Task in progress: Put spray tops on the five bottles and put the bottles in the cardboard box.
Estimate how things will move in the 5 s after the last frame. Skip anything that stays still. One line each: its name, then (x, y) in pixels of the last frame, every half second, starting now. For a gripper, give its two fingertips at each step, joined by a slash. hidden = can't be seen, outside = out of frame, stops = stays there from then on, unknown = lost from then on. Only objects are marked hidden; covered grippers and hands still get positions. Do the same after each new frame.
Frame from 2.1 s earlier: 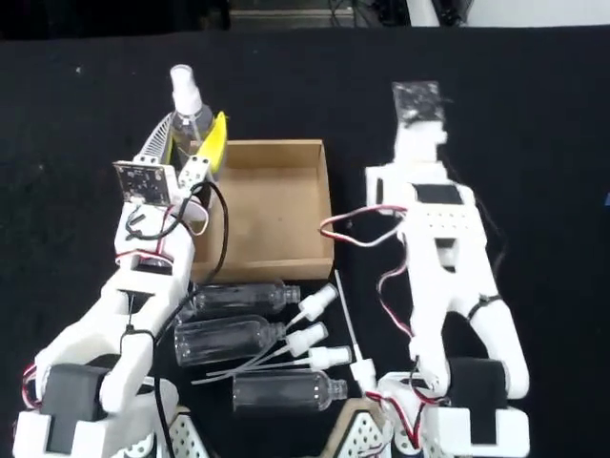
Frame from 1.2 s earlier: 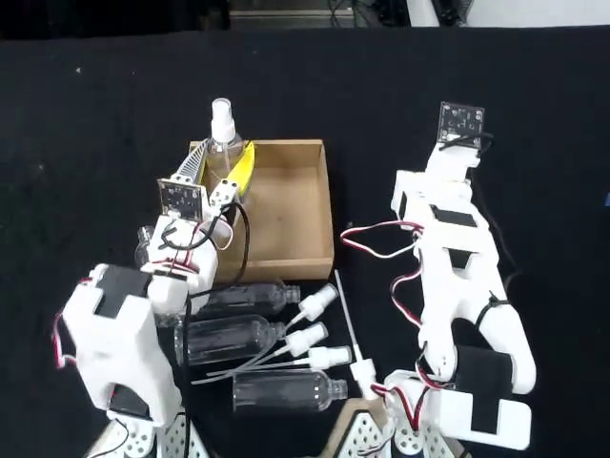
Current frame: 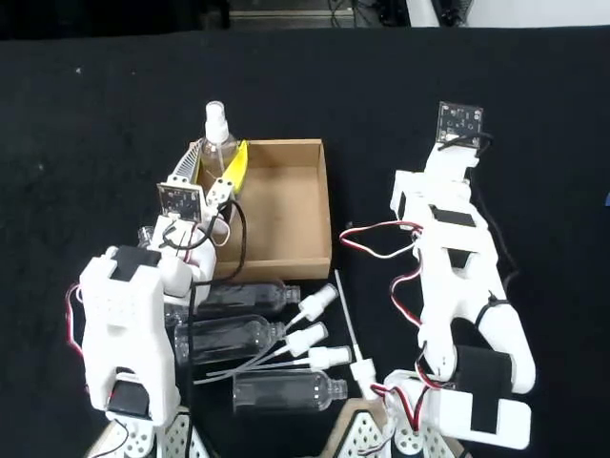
clear bottle with white spray top: (220, 152) (219, 151) (222, 152) (222, 154) (221, 155) (220, 157) (213, 151) (212, 154) (211, 157) stops
left gripper: (202, 138)/(245, 140) (202, 137)/(244, 139) (205, 136)/(249, 140) (205, 138)/(250, 142) (203, 139)/(249, 142) (202, 140)/(265, 150) (184, 133)/(245, 137) (179, 151)/(242, 152) (174, 170)/(238, 166) (159, 194)/(221, 187) (128, 227)/(183, 217)

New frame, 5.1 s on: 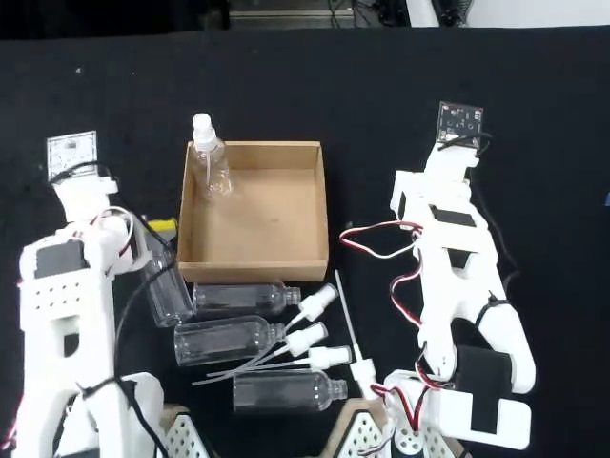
clear uncapped bottle: (163, 279) (161, 279) (161, 278) (161, 278) (158, 275) (157, 273) (153, 279) (117, 294) (36, 294) (14, 316) (26, 320)
left gripper: (122, 234)/(175, 223) (120, 256)/(154, 234) (122, 258)/(158, 237) (124, 260)/(161, 239) (114, 257)/(153, 229) (111, 269)/(156, 232) (117, 298)/(168, 253) (96, 300)/(133, 266) (21, 300)/(56, 275) (5, 339)/(43, 320) (14, 342)/(53, 321)

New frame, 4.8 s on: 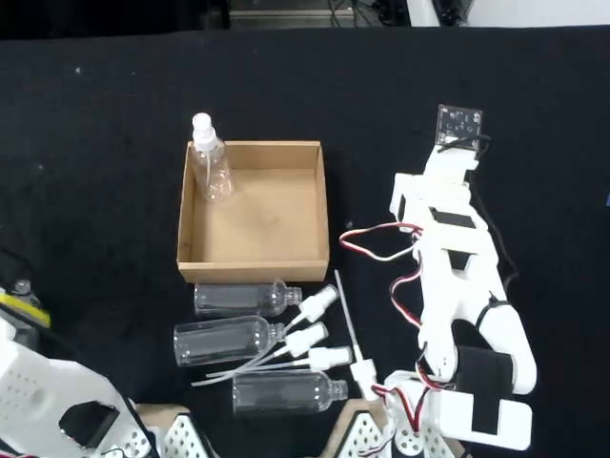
clear uncapped bottle: (21, 320) (34, 320) (47, 320) (54, 321) (48, 325) (30, 328) (14, 326) (15, 319) (23, 301) (32, 284) (50, 274)
left gripper: (10, 343)/(50, 323) (21, 341)/(59, 319) (33, 338)/(68, 316) (42, 340)/(81, 315) (38, 347)/(81, 319) (17, 347)/(55, 323) (2, 347)/(39, 326) (4, 338)/(39, 319) (10, 308)/(47, 286) (16, 281)/(55, 256) (24, 267)/(66, 245)
right gripper: (424, 226)/(439, 229) (424, 226)/(439, 229) (424, 226)/(439, 229) (424, 226)/(439, 229) (424, 226)/(439, 229) (424, 226)/(439, 229) (424, 226)/(439, 229) (424, 226)/(439, 229) (424, 226)/(439, 229) (425, 228)/(440, 231) (427, 239)/(442, 239)

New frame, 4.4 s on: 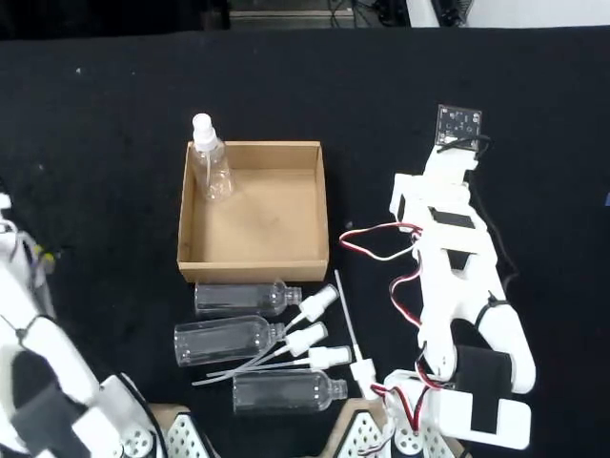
clear uncapped bottle: (29, 286) (46, 276) (64, 266) (71, 262) (79, 261) (91, 261) stops
white spray top with tube: (358, 353) (358, 353) (358, 353) (358, 353) (358, 353) (358, 353) (365, 348) (398, 310) (438, 261) (443, 261) hidden
left gripper: (14, 284)/(53, 259) (22, 270)/(64, 247) (30, 256)/(74, 236) (33, 248)/(77, 230) (42, 245)/(85, 229) (57, 242)/(100, 230) stops
right gripper: (424, 226)/(439, 229) (426, 237)/(442, 238) (428, 248)/(444, 246) (413, 280)/(430, 273) (382, 329)/(403, 317) (358, 365)/(381, 352) (364, 364)/(384, 354) (401, 327)/(422, 321) (449, 279)/(474, 282) (452, 273)/(482, 278) (454, 317)/(482, 310)

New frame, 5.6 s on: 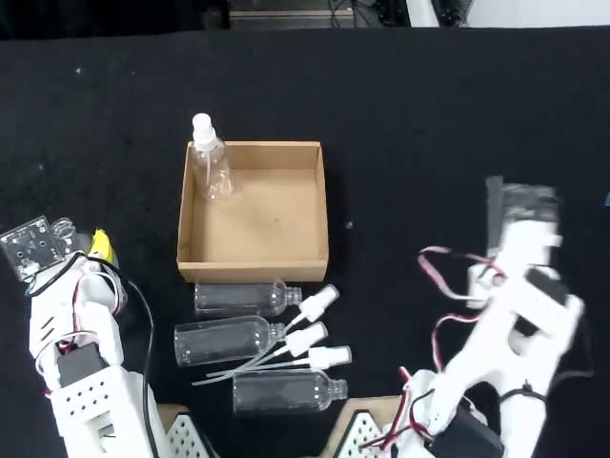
clear uncapped bottle: (91, 261) (91, 261) (91, 261) (89, 262) (85, 266) (85, 266) (85, 266) (84, 266) (81, 262) (70, 250) (55, 234)
white spray top with tube: (495, 256) (500, 278) (500, 278) (500, 278) (500, 278) (500, 278) (500, 278) (494, 274) (505, 246) (451, 181) (322, 141)
left gripper: (57, 242)/(100, 229) (57, 242)/(100, 229) (57, 242)/(100, 229) (56, 243)/(98, 229) (50, 246)/(91, 231) (50, 246)/(91, 231) (49, 246)/(91, 231) (48, 246)/(90, 231) (45, 242)/(88, 227) (31, 229)/(75, 211) (18, 214)/(62, 193)
right gripper: (480, 307)/(505, 312) (444, 292)/(473, 302) (487, 304)/(504, 281) (503, 312)/(503, 280) (493, 315)/(498, 286) (483, 303)/(507, 293) (481, 298)/(507, 282) (479, 294)/(494, 273) (493, 264)/(515, 250) (429, 177)/(469, 170) (296, 145)/(337, 124)

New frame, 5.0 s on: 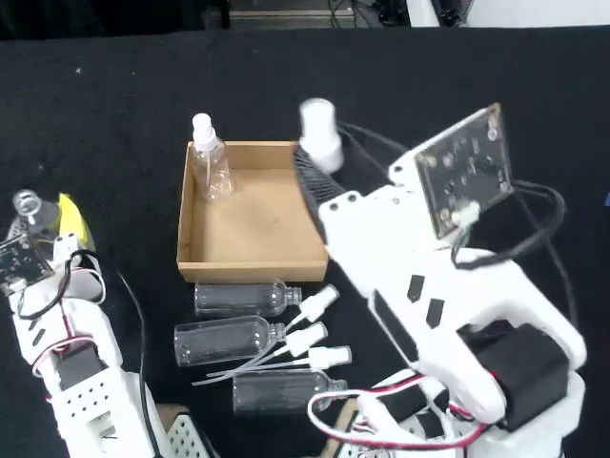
clear uncapped bottle: (55, 234) (73, 208) (148, 193) (196, 182) (205, 203) (201, 198) stops
white spray top with tube: (322, 141) (280, 107) (280, 108) (280, 107) (244, 74) (240, 73) (216, 79) (193, 85) (189, 98) (201, 98) (210, 77)
left gripper: (18, 214)/(62, 193) (35, 184)/(84, 165) (118, 163)/(170, 156) (171, 147)/(224, 153) (186, 173)/(236, 177) (181, 166)/(233, 171) stops
right gripper: (296, 145)/(337, 124) (248, 108)/(299, 80) (248, 108)/(299, 81) (248, 107)/(299, 79) (213, 69)/(265, 54) (210, 67)/(262, 52) (187, 75)/(236, 58) (165, 84)/(210, 65) (161, 99)/(206, 81) (176, 100)/(220, 80) (183, 74)/(229, 55)

